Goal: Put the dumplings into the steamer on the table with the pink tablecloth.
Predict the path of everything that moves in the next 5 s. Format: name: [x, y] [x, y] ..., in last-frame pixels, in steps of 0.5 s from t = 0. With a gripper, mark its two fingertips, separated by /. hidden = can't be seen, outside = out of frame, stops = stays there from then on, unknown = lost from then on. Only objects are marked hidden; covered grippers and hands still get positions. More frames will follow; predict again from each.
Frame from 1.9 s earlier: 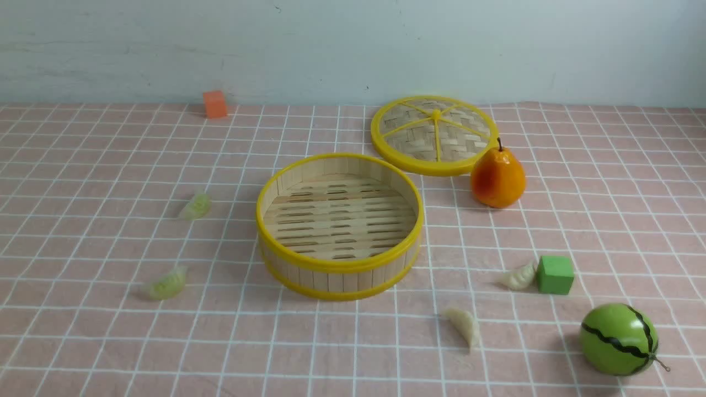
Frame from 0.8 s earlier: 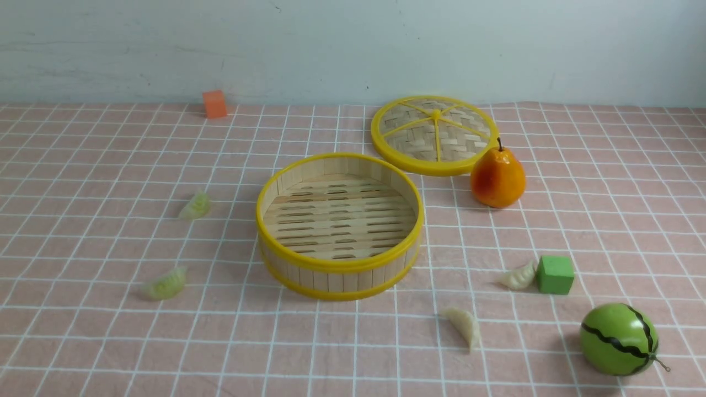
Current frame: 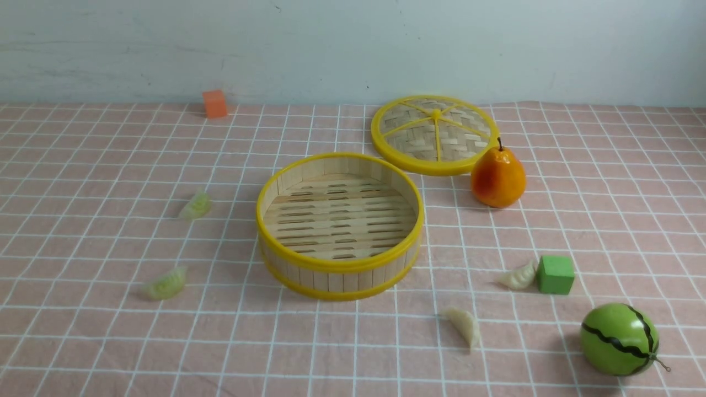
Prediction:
green dumpling: [196, 206] [196, 206] [196, 206] [196, 206] [196, 206] [196, 206] [278, 160] [311, 204] stops
green dumpling: [165, 285] [165, 285] [165, 285] [165, 285] [165, 285] [165, 285] [165, 285] [165, 285] [165, 285] [160, 286] [216, 261]
robot's left gripper: outside outside outside [162, 238]/[162, 238] [182, 155]/[211, 155] [190, 208]/[214, 207] [279, 159]/[296, 157] [299, 204]/[329, 206] [171, 216]/[204, 219] [156, 279]/[182, 285] [223, 229]/[238, 228]
robot's right gripper: outside outside outside [591, 394]/[592, 393] outside outside/[567, 396] [563, 390]/[565, 388] [557, 388]/[559, 386] stops

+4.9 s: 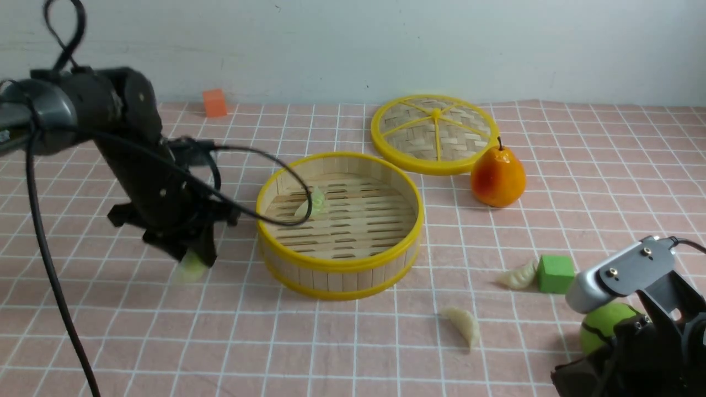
green dumpling: [191, 266] [316, 240] stops
white dumpling: [520, 276] [520, 276] [519, 275] [518, 273] [517, 272] [505, 266] [499, 265] [418, 219] [354, 186] [352, 200] [352, 206]
white dumpling: [462, 325] [462, 325] [462, 325] [462, 325] [462, 325] [462, 325] [462, 325] [462, 325] [462, 325] [462, 325] [442, 290]
robot's left gripper: [197, 261]/[214, 261] [319, 232]/[334, 235] [294, 158]/[325, 162] [138, 187]/[138, 187] [80, 331]/[80, 331] [115, 310]/[115, 310] [115, 311]/[115, 311] [114, 313]/[114, 313] [116, 314]/[116, 314] [112, 323]/[112, 323] [114, 323]/[115, 323]
robot's right gripper: [556, 385]/[559, 383] [552, 388]/[556, 385] [520, 326]/[535, 319] [491, 263]/[528, 266] [495, 268]/[530, 273] [488, 261]/[512, 265] [476, 259]/[503, 261] [462, 230]/[476, 229] [342, 191]/[354, 186] [370, 167]/[406, 154] [452, 305]/[481, 293]

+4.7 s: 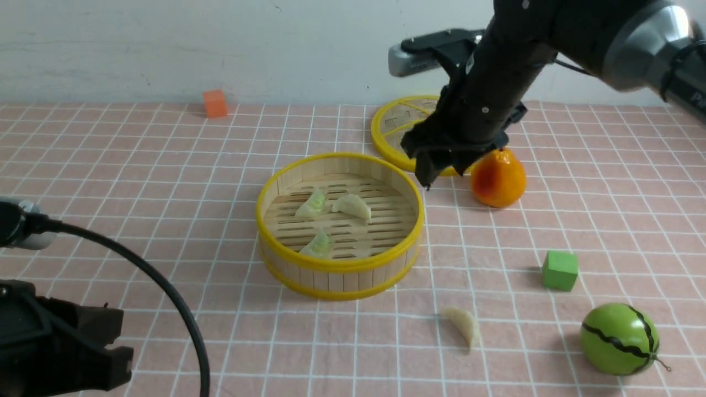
white dumpling: [462, 325] [429, 267] [396, 209] [373, 188] [364, 222] [361, 236] stops
robot's right gripper: [419, 180]/[452, 168] [446, 335]/[470, 326] [447, 297]/[461, 290] [348, 191]/[359, 180] [361, 193]/[392, 167] outside outside [694, 348]/[694, 348] outside outside outside

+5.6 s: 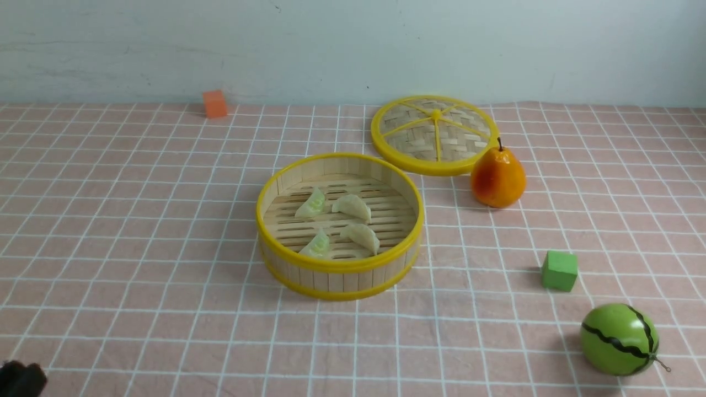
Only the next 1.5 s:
robot's left gripper: [22, 378]/[37, 380] outside outside outside

